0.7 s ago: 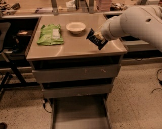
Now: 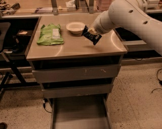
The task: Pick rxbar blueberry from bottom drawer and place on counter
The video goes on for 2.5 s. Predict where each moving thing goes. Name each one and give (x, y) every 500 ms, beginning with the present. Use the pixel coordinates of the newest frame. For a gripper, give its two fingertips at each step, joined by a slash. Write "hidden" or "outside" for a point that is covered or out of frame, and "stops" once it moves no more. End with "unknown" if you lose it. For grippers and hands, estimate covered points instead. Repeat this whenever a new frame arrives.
dark blue RXBAR snack bar: (92, 36) (89, 39) (86, 42) (87, 42) (87, 43) (87, 44)
robot gripper: (90, 34)/(92, 31) (87, 37)/(88, 34) (84, 40)/(85, 37) (84, 40)/(85, 37) (83, 42)/(86, 37) (82, 44)/(86, 37)

